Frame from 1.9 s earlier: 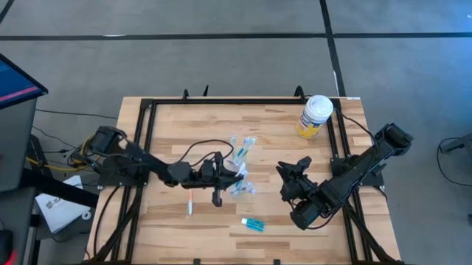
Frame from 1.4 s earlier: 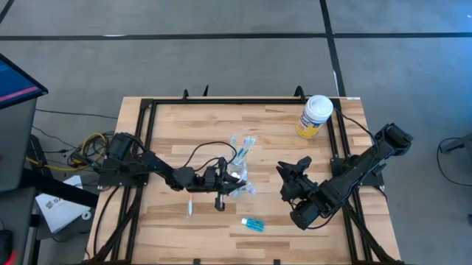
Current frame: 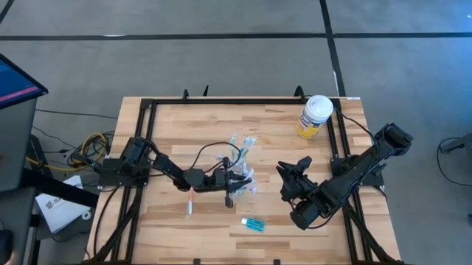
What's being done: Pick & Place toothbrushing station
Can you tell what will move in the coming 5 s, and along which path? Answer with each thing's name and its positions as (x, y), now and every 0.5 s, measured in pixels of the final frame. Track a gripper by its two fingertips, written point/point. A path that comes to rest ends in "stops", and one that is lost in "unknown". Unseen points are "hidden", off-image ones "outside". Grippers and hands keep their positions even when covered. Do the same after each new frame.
robot's left gripper: (251, 179)/(251, 180) (250, 183)/(250, 185) (249, 186)/(249, 187) (244, 186)/(244, 187) (243, 186)/(243, 188) (243, 187)/(243, 189) (243, 187)/(243, 188) (243, 188)/(243, 192) (243, 185)/(244, 193) (243, 181)/(243, 191) (236, 176)/(238, 187)

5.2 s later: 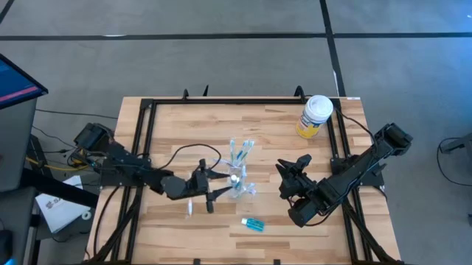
orange and white toothbrush: (190, 194) hidden hidden (190, 194) (190, 194) (190, 194) (190, 194) (190, 194) (191, 193) (198, 191) (209, 189)
robot's left gripper: (231, 176)/(233, 186) (218, 183)/(220, 192) (209, 193)/(212, 200) (196, 189)/(201, 193) (189, 187)/(193, 189) (184, 183)/(189, 185) (184, 181)/(188, 183) (186, 181)/(190, 183) (189, 180)/(189, 180) (198, 179)/(198, 179) (208, 180)/(208, 180)

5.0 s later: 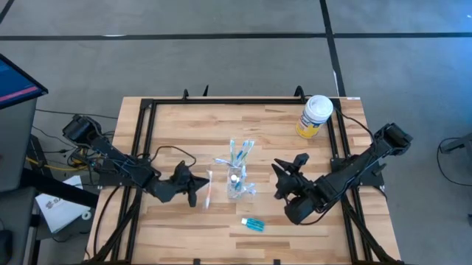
orange and white toothbrush: (209, 189) (214, 186) (215, 183) (221, 180) (225, 179) (226, 179) (231, 180) (232, 181) (232, 181) (232, 179) (233, 175)
robot's left gripper: (208, 180)/(208, 180) (212, 179)/(212, 179) (212, 176)/(212, 176) (219, 174)/(219, 174) (222, 171)/(222, 171) (223, 171)/(223, 171) (232, 174)/(232, 174) (232, 174)/(232, 174) (232, 173)/(232, 174) (232, 169)/(232, 170) (227, 165)/(228, 170)
robot's right gripper: (273, 164)/(275, 159) (257, 167)/(259, 162) (237, 179)/(238, 175) (234, 178)/(234, 174) (231, 177)/(231, 172) (230, 175)/(229, 171) (230, 176)/(230, 172) (231, 176)/(230, 172) (231, 174)/(231, 173) (230, 173)/(230, 173) (231, 168)/(231, 167)

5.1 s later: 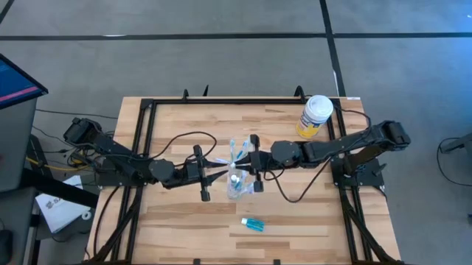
orange and white toothbrush: (234, 174) (234, 166) (235, 163) (235, 163) (234, 166) (235, 166) (238, 165) stops
robot's right gripper: (231, 166)/(231, 166) (232, 157)/(232, 157) (234, 154)/(234, 153) (234, 155)/(234, 154) (233, 158)/(233, 157) (232, 159)/(232, 159) (236, 159)/(236, 158) stops

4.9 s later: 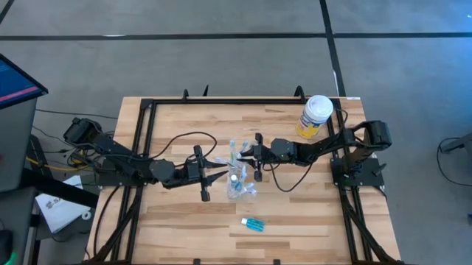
robot's right gripper: (237, 159)/(237, 156) (238, 159)/(238, 151) (244, 157)/(245, 148) (255, 177)/(254, 167) (261, 187)/(260, 177) (267, 196)/(265, 187) (271, 205)/(269, 198) (268, 218)/(266, 212) (265, 225)/(264, 219) (265, 231)/(263, 224) (261, 232)/(259, 221)

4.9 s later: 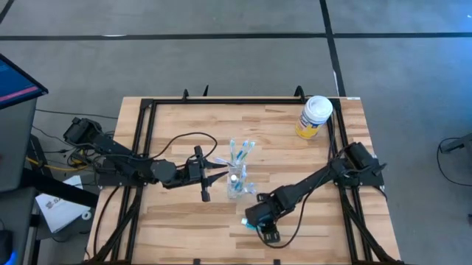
small blue mouthwash bottle: (253, 224) (252, 225) (252, 225) (252, 225) (253, 224) (253, 223) (250, 215) (248, 203) (247, 191) (244, 180) (240, 172)
robot's right gripper: (262, 231)/(261, 220) (259, 231)/(258, 221) (258, 230)/(257, 221) (259, 227)/(259, 221) (261, 226)/(260, 221) (258, 224)/(258, 220) (255, 219)/(255, 215) (253, 206)/(252, 202) (251, 194)/(250, 189) (248, 183)/(247, 179) (244, 176)/(243, 171)

